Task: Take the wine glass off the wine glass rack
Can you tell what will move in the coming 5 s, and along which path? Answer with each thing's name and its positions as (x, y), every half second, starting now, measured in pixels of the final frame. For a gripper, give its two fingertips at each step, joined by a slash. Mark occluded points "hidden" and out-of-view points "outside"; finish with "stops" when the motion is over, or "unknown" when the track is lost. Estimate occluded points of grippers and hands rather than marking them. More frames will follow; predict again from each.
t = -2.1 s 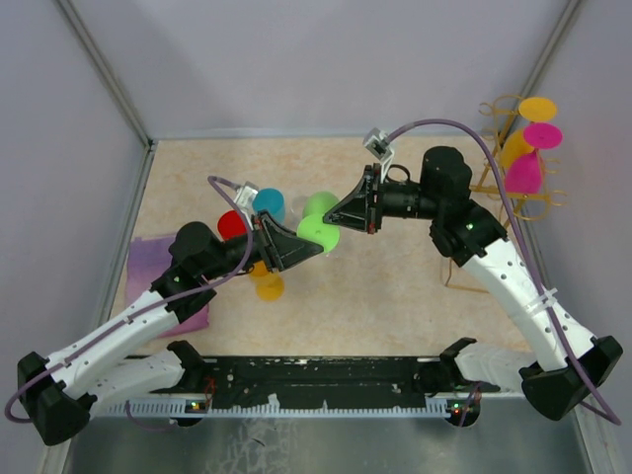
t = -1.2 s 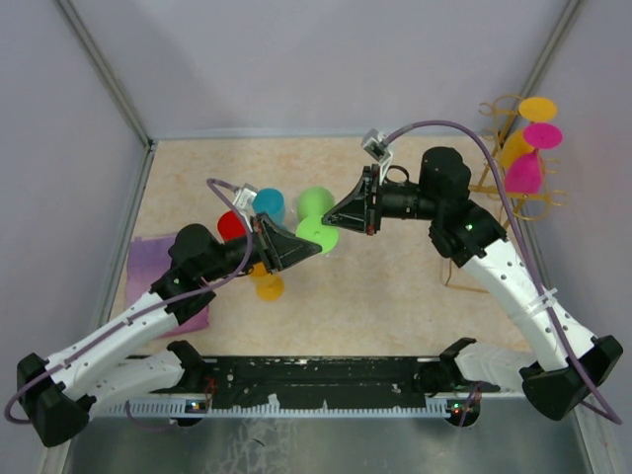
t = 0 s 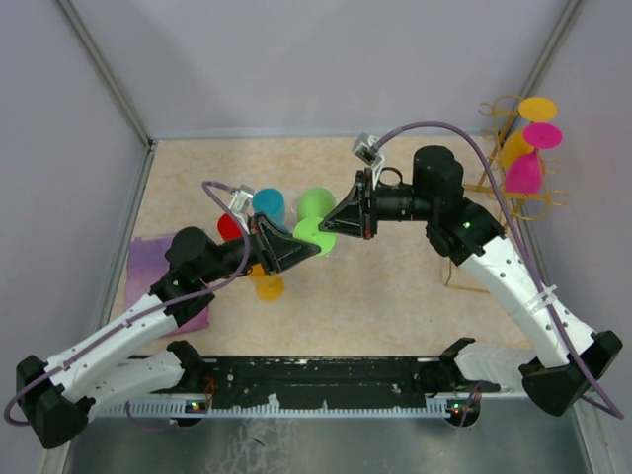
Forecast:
green plastic wine glass: (315, 218) (308, 223) (306, 245) (305, 263) (307, 264) (311, 260) (314, 250) (316, 256) (316, 269) (307, 268) (302, 260)
robot's left gripper: (318, 244)/(318, 246) (308, 265)/(308, 265) (290, 308)/(290, 308) (294, 316)/(294, 316) (293, 318)/(293, 318) (292, 291)/(293, 319) (285, 271)/(291, 317) (234, 224)/(260, 246) (215, 225)/(242, 229) stops
robot's right gripper: (319, 225)/(319, 224) (325, 213)/(339, 194) (330, 200)/(339, 191) (309, 243)/(310, 233) (310, 242)/(310, 240) (313, 240)/(313, 239) (310, 242)/(310, 242) (314, 251)/(314, 250) (310, 272)/(311, 271) (300, 277)/(300, 276) (293, 268)/(293, 267)

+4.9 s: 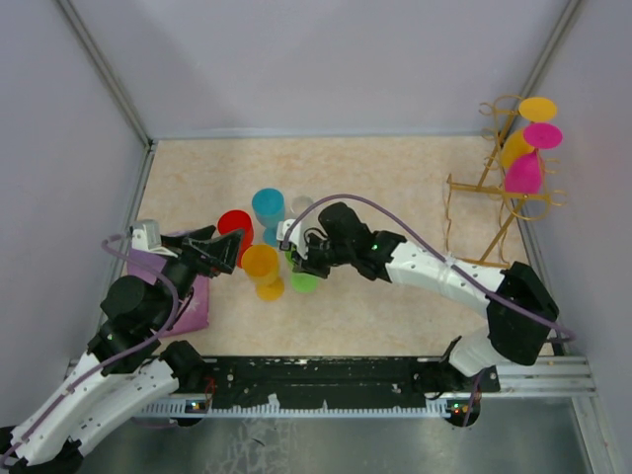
robot's left gripper: (215, 226)/(242, 229) (215, 227)/(242, 229) (215, 227)/(242, 230) (220, 227)/(248, 230) (226, 230)/(256, 231) (227, 215)/(259, 216) (217, 207)/(246, 204) (214, 222)/(242, 219) (205, 222)/(233, 222) (204, 224)/(233, 227) (205, 226)/(235, 229)
robot's right gripper: (294, 269)/(294, 268) (288, 258)/(289, 252) (283, 247)/(287, 236) (293, 231)/(301, 212) (303, 219)/(326, 184) (310, 188)/(346, 155) (329, 167)/(371, 136) (366, 119)/(415, 99) (475, 81)/(522, 89) (536, 85)/(569, 105) (548, 106)/(584, 129)

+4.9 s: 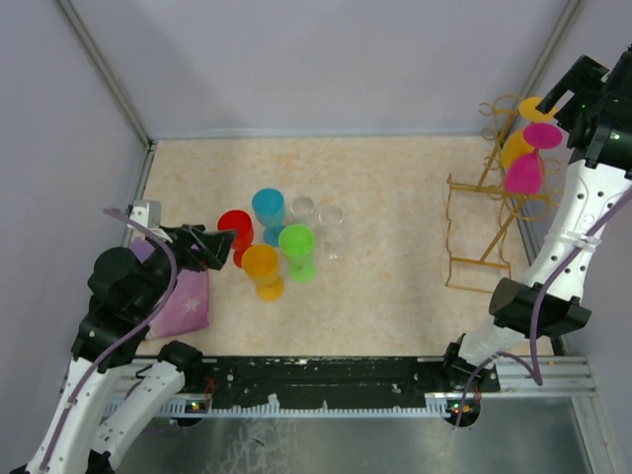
pink plastic wine glass: (530, 161) (530, 161) (530, 161) (530, 161) (536, 160) (553, 159) (557, 158) (559, 155) (561, 150) (565, 153) (569, 159)
yellow plastic wine glass: (524, 137) (524, 137) (524, 137) (524, 137) (525, 138) (527, 139) (527, 140) (529, 141) (533, 144) (539, 146) (545, 148)
robot's right gripper: (548, 101)/(583, 124) (541, 120)/(574, 143) (548, 131)/(570, 150) (546, 133)/(559, 145) (551, 135)/(556, 140) (556, 135)/(557, 136) (558, 132)/(559, 133) (561, 132)/(561, 132) (564, 126)/(564, 126) (570, 126)/(570, 126) (571, 137)/(571, 137)

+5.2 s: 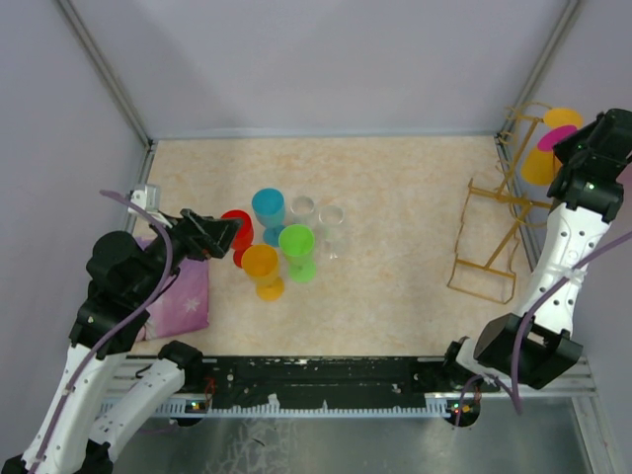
pink plastic wine glass: (571, 161) (564, 159) (541, 154) (536, 156) (552, 161) (570, 170) (584, 176) (589, 179) (593, 181) (597, 182) (601, 176)
gold wire wine glass rack: (509, 205) (505, 205) (496, 202) (491, 201) (497, 203) (504, 206) (508, 207) (510, 209) stops
yellow plastic wine glass: (547, 149) (542, 149) (526, 143) (522, 140) (530, 143) (542, 149) (548, 154) (551, 156) (555, 158) stops
robot's left gripper: (213, 218)/(240, 219) (214, 218)/(240, 219) (213, 220)/(240, 221) (213, 220)/(240, 221) (215, 220)/(242, 221) (242, 208)/(264, 217) (248, 208)/(267, 221) stops
robot's right gripper: (571, 139)/(572, 139) (581, 139)/(582, 139) (543, 130)/(543, 131) (535, 134)/(536, 135) (547, 138)/(548, 138) (560, 144)/(560, 144) (571, 148)/(572, 149) (581, 147)/(581, 147) (583, 146)/(584, 146) (585, 145)/(586, 145) (589, 140)/(589, 140)

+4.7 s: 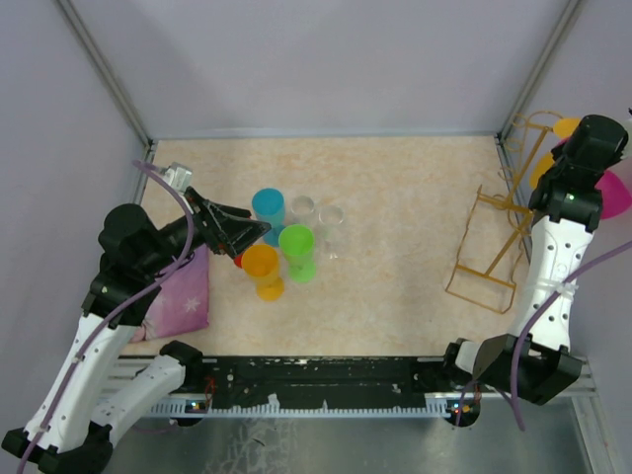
pink plastic wine glass: (597, 182) (603, 173) (591, 150) (470, 146) (348, 173) (298, 205) (289, 208) (281, 206) (287, 226) (293, 247) (296, 254)
robot's left gripper: (249, 212)/(268, 224) (250, 212)/(268, 223) (246, 213)/(265, 225) (239, 216)/(259, 229) (250, 218)/(264, 230) (273, 220)/(277, 231) (283, 229)/(284, 233) (282, 235)/(282, 235) (274, 275)/(274, 275) (274, 302)/(274, 302) (273, 306)/(273, 306)
robot's right gripper: (584, 143)/(584, 144) (588, 137)/(589, 137) (581, 116)/(581, 117) (477, 103)/(477, 103) (362, 167)/(362, 166) (302, 202)/(302, 202) (292, 208)/(292, 207) (290, 213)/(296, 203) (328, 171)/(353, 157) (303, 212)/(308, 200) (297, 234)/(297, 228)

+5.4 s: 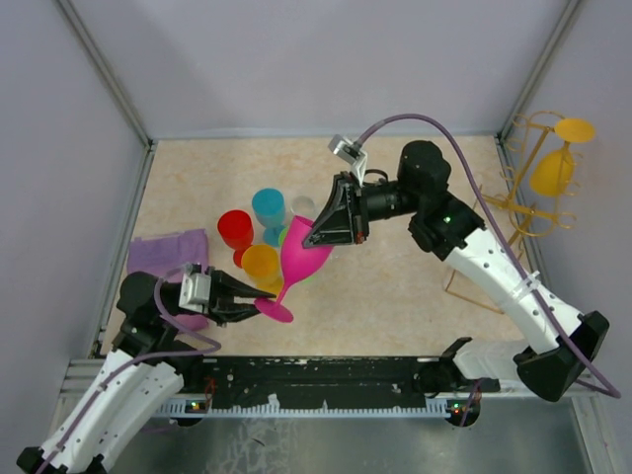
pink plastic wine glass: (300, 261) (310, 247) (315, 284) (301, 296) (293, 304) stops
robot's left gripper: (275, 297)/(274, 309) (267, 267)/(271, 313) (237, 233)/(259, 266) (200, 218)/(227, 224) (195, 222)/(223, 224) (195, 222)/(223, 224) (199, 222)/(226, 225) (207, 222)/(235, 227) (209, 223)/(236, 228) stops
robot's right gripper: (303, 240)/(303, 239) (311, 238)/(311, 237) (311, 287)/(311, 286) (291, 315)/(291, 314) (281, 315)/(282, 312) (274, 306)/(285, 271) (363, 166)/(410, 147) (483, 127)/(530, 140) (494, 134)/(537, 150) (493, 138)/(533, 155) (472, 140)/(510, 154)

